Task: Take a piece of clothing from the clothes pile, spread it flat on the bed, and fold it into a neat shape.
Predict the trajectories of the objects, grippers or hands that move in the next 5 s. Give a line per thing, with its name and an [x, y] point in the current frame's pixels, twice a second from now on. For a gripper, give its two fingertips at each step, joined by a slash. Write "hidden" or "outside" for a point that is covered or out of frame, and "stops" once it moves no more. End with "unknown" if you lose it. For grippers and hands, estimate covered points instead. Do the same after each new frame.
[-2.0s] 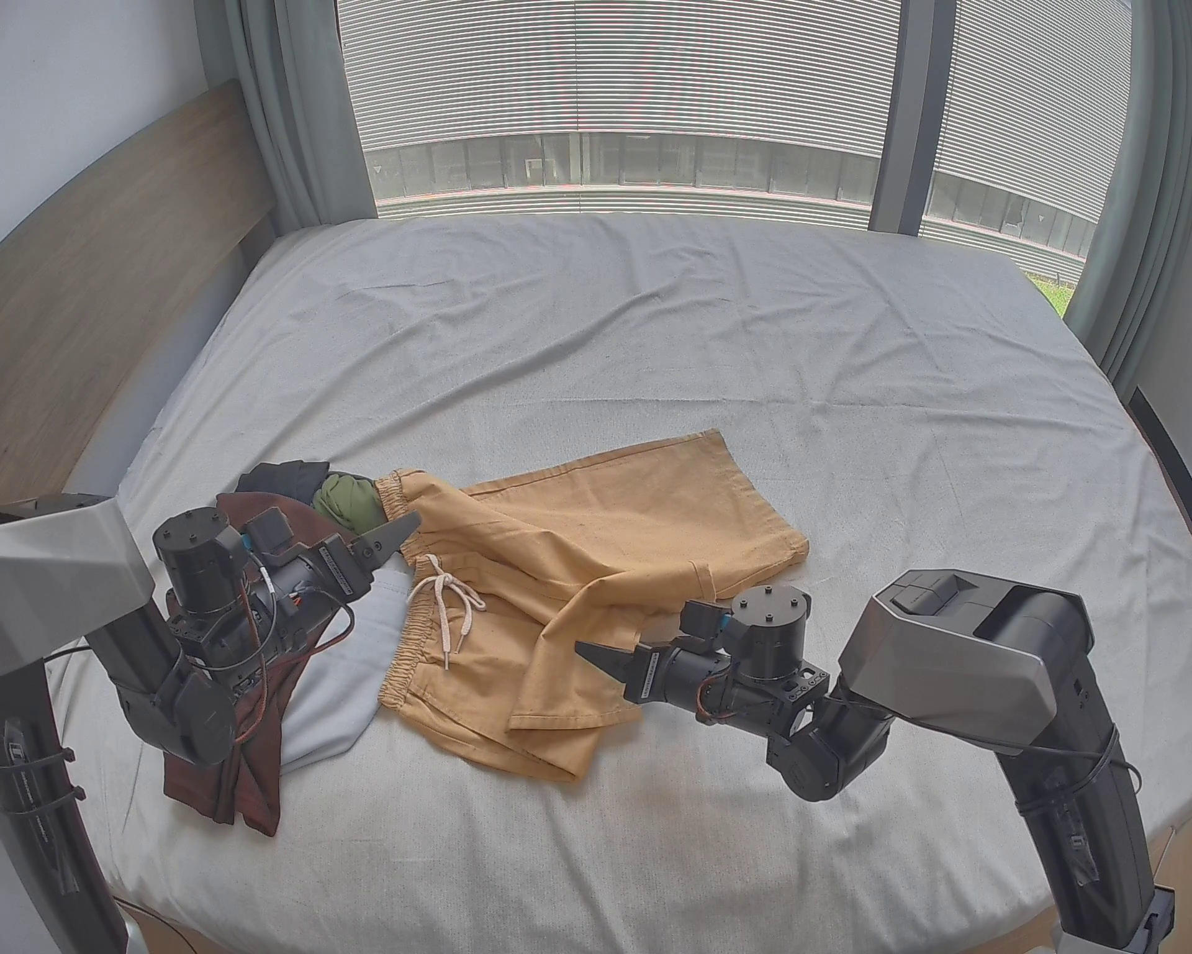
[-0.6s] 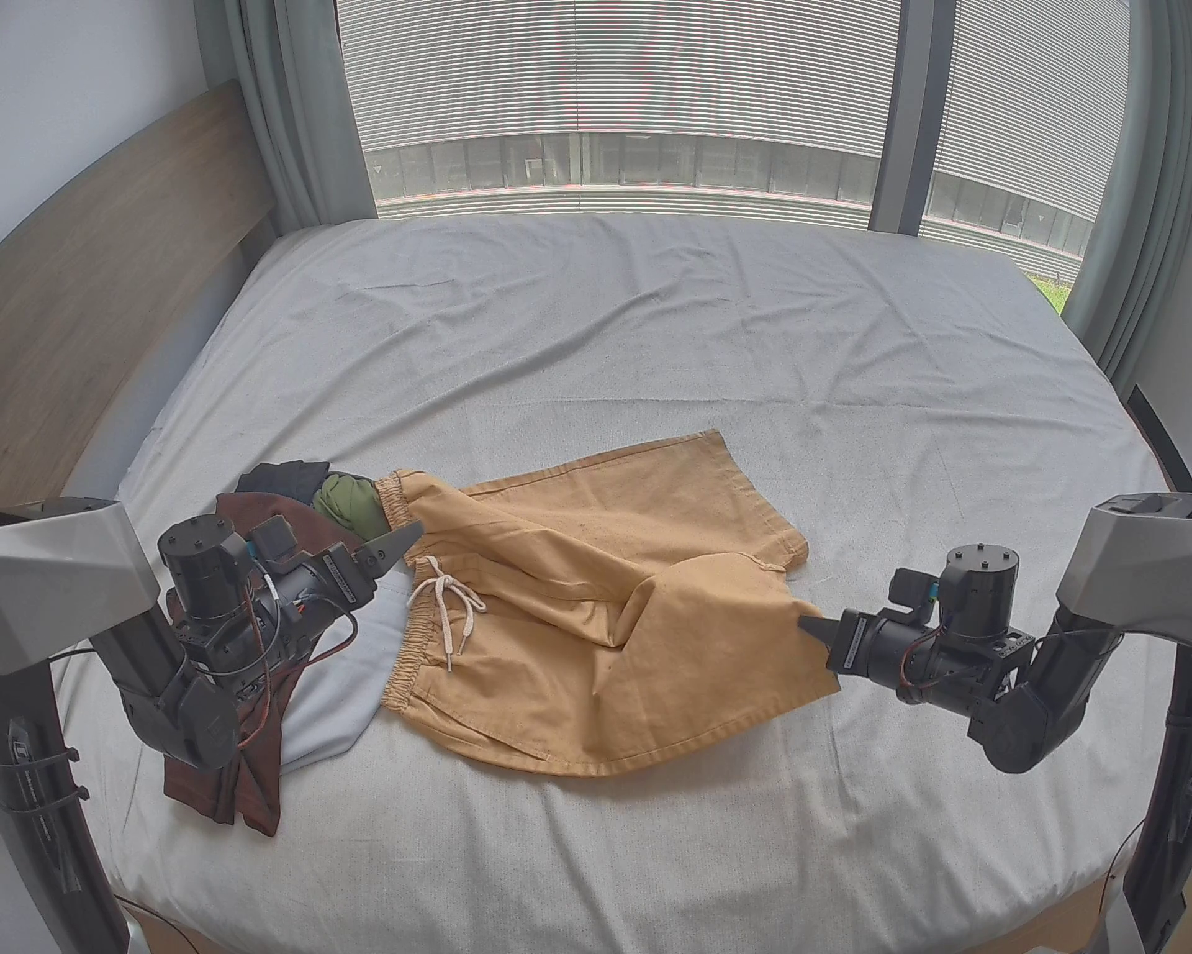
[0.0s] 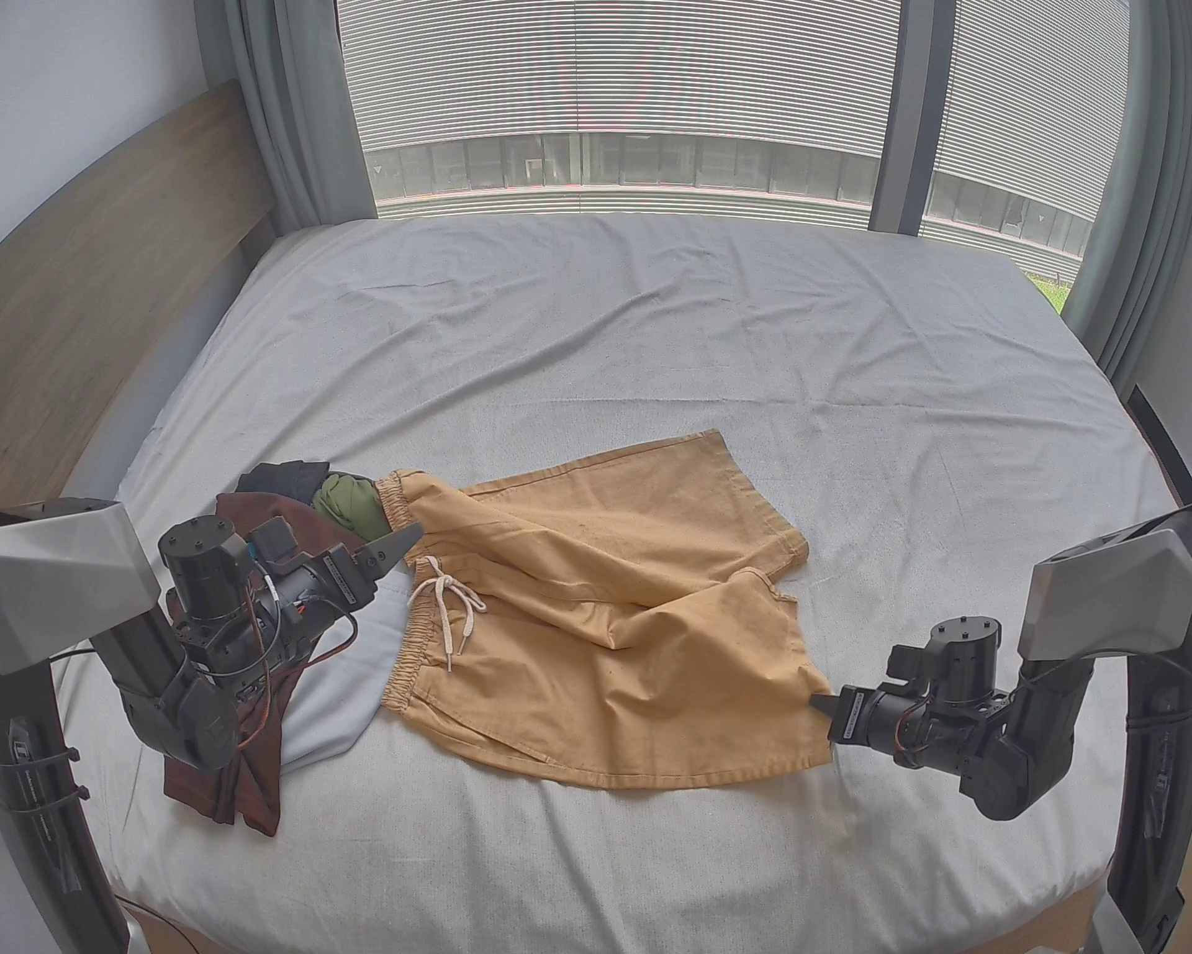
robot's left gripper: [367, 553]/[418, 527] [367, 553]/[419, 528] [367, 552]/[419, 527] [367, 551]/[419, 526] [367, 551]/[419, 526] [367, 550]/[419, 525] [367, 554]/[419, 528] [340, 600]/[395, 579] [339, 667]/[395, 648] [358, 698]/[413, 679] [383, 700]/[436, 678]
robot's right gripper: [814, 690]/[817, 691] [812, 700]/[831, 703] [806, 608]/[859, 621] [781, 585]/[833, 600] [759, 593]/[810, 605] [790, 601]/[793, 601] [814, 579]/[817, 580] [802, 550]/[851, 566] [819, 535]/[870, 550] stops

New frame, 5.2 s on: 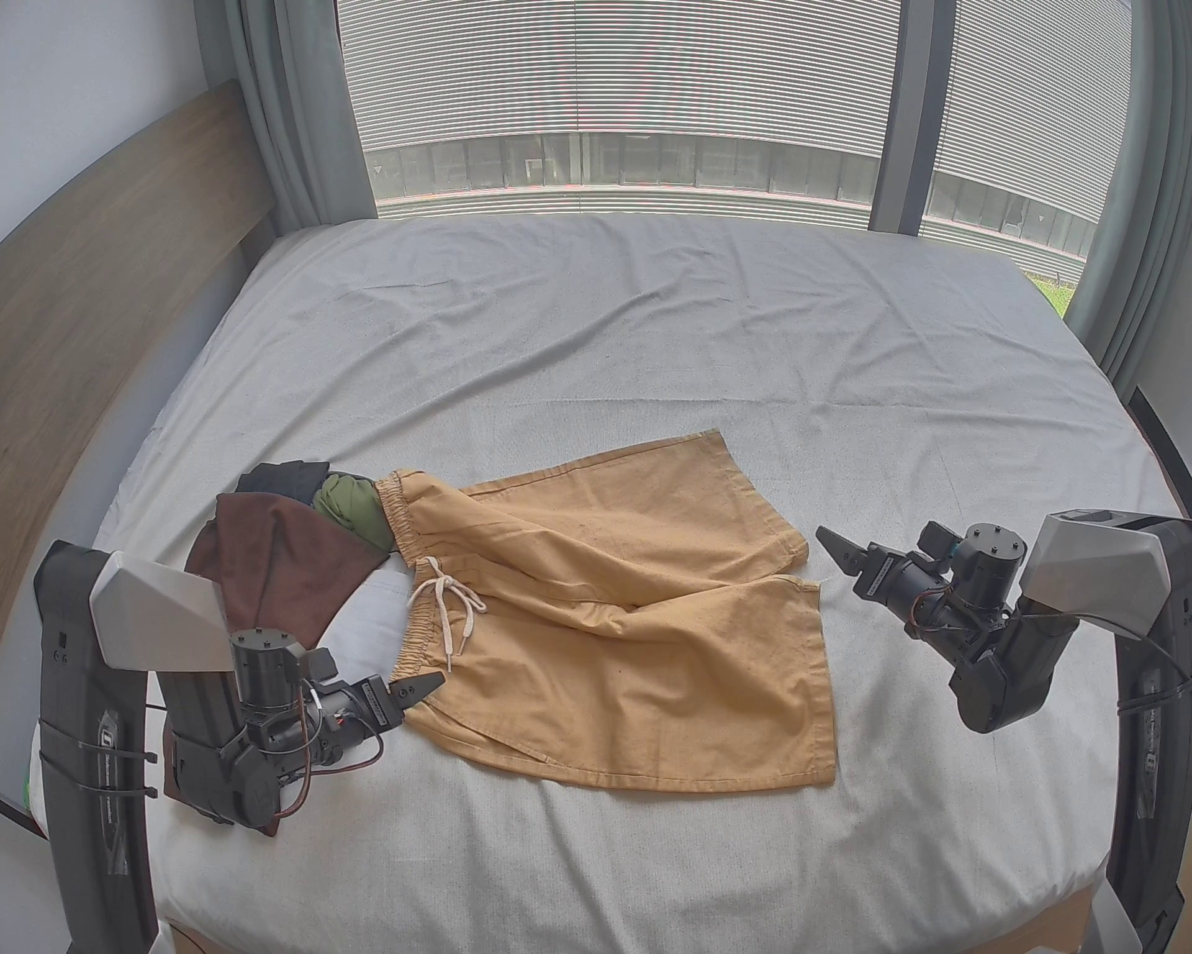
robot's left gripper: [387, 698]/[440, 676] [410, 692]/[416, 690] [407, 690]/[412, 689] [404, 694]/[409, 692] stops
robot's right gripper: [823, 526]/[873, 541] [821, 534]/[871, 549] [815, 602]/[871, 604] [814, 630]/[871, 628] [812, 644]/[869, 641] [810, 666]/[868, 660] [803, 689]/[860, 681] [793, 725]/[849, 714] [784, 763]/[835, 750] [782, 770]/[832, 757] [806, 763]/[810, 762]

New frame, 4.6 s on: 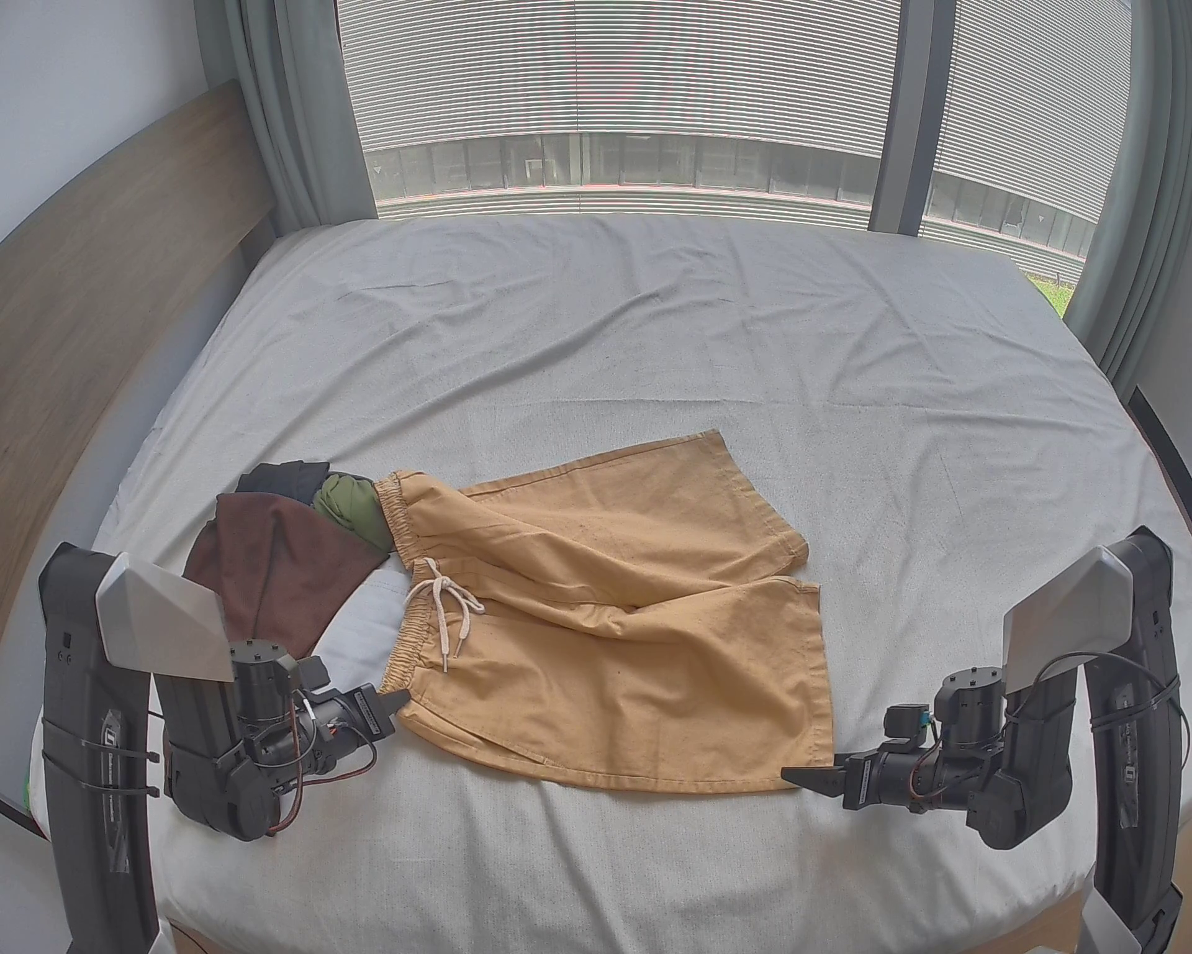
tan drawstring shorts: [609, 620] [607, 622] [607, 622] [607, 620] [606, 633] [604, 649] [605, 657] [604, 662] [603, 660] [599, 636] [595, 608]
robot's left gripper: [401, 693]/[405, 691] [398, 694]/[403, 693] [398, 689]/[402, 688] [398, 693]/[402, 692] [387, 720]/[391, 719] [371, 763]/[376, 762] [363, 780]/[368, 779] [365, 771]/[370, 771] [365, 795]/[370, 795] [355, 728]/[360, 728] [361, 665]/[366, 663]
robot's right gripper: [784, 769]/[830, 757] [805, 765]/[808, 764] [801, 764]/[805, 763] [807, 758]/[810, 757] [820, 763]/[823, 762] [836, 784]/[839, 783] [847, 803]/[850, 801] [849, 800]/[852, 798] [849, 801]/[852, 800] [853, 728]/[857, 726] [848, 650]/[851, 649]

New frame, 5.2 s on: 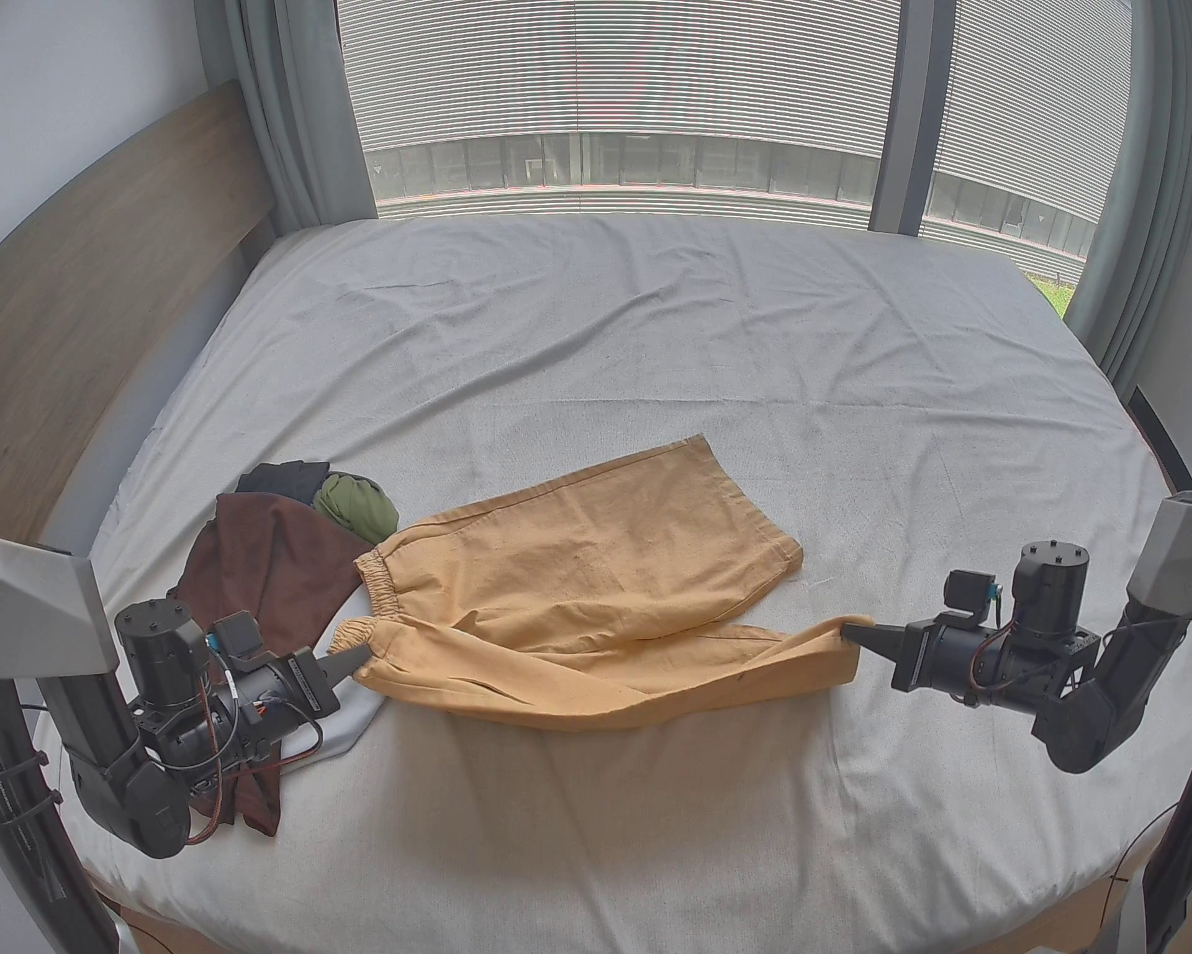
tan drawstring shorts: [594, 600] [598, 583] [601, 572] [599, 564] [593, 563] [588, 563] [585, 566] [581, 568] stops
robot's left gripper: [361, 650]/[365, 648] [357, 624]/[361, 622] [357, 618]/[361, 616] [352, 602]/[356, 599] [354, 598]/[358, 595] [356, 588]/[360, 585] [355, 580]/[359, 577] [335, 588]/[374, 550] [322, 581]/[366, 536] [337, 574]/[383, 532] [342, 582]/[393, 545]
robot's right gripper: [846, 625]/[849, 624] [845, 548]/[848, 548] [843, 492]/[846, 493] [820, 450]/[823, 451] [791, 438]/[794, 439] [765, 440]/[768, 441] [752, 444]/[755, 445] [728, 423]/[780, 433] [743, 453]/[796, 464] [773, 481]/[823, 492] [762, 551]/[812, 555]

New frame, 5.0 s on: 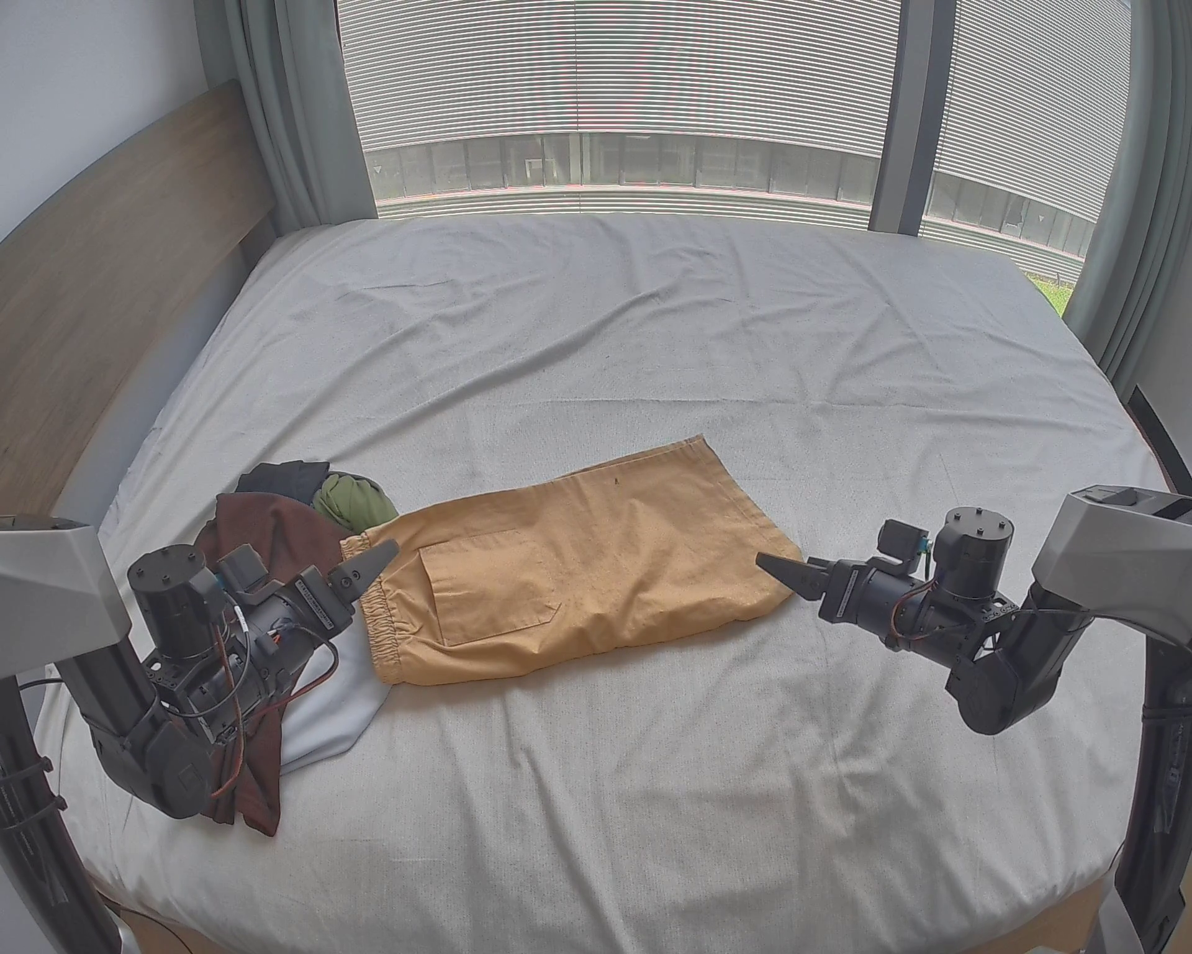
tan drawstring shorts: [574, 566] [574, 566] [574, 566] [574, 566] [574, 566] [574, 566] [577, 566] [605, 579] [648, 607] [665, 631] [681, 655]
robot's right gripper: [762, 551]/[812, 555] [755, 594]/[806, 600] [741, 610]/[792, 618] [719, 589]/[774, 600] [687, 582]/[745, 591] [665, 574]/[724, 585] [699, 581]/[704, 581] [733, 584]/[737, 585] [785, 622]/[790, 623] [821, 697]/[826, 696] [828, 722]/[837, 721]

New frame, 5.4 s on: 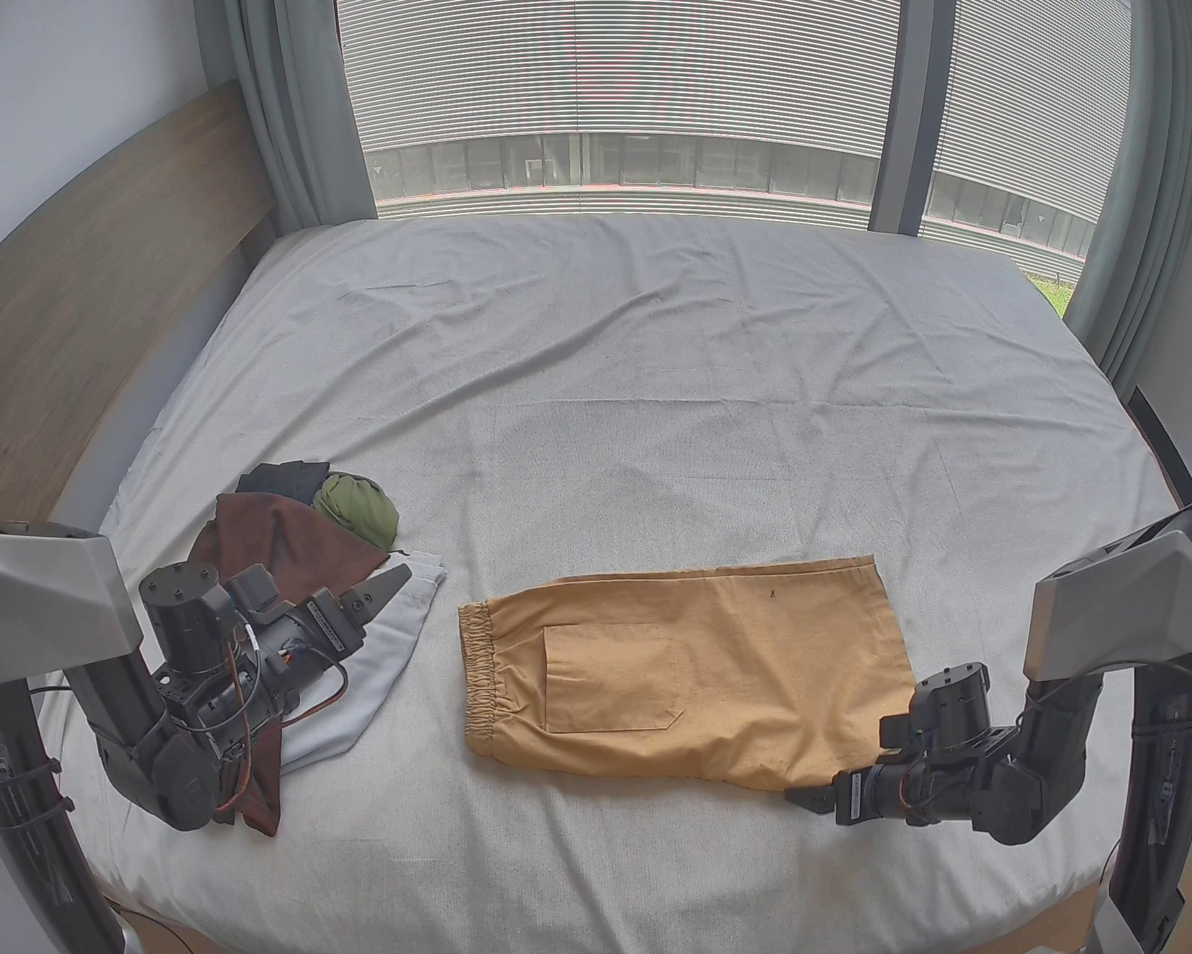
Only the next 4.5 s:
tan drawstring shorts: [695, 674] [695, 674] [695, 674] [695, 674] [695, 674] [695, 674] [694, 673] [678, 676] [641, 686] [603, 695]
robot's left gripper: [352, 604]/[404, 570] [375, 642]/[430, 611] [413, 668]/[471, 641] [441, 696]/[501, 672] [472, 731]/[536, 710] [496, 713]/[559, 684] [501, 701]/[559, 670] [494, 688]/[502, 683] [443, 689]/[451, 685] [388, 683]/[396, 678]
robot's right gripper: [789, 784]/[858, 770] [730, 802]/[797, 771] [694, 741]/[760, 711] [701, 705]/[765, 682] [707, 690]/[770, 669] [706, 691]/[769, 670] [704, 693]/[767, 671] [703, 699]/[766, 677] stops

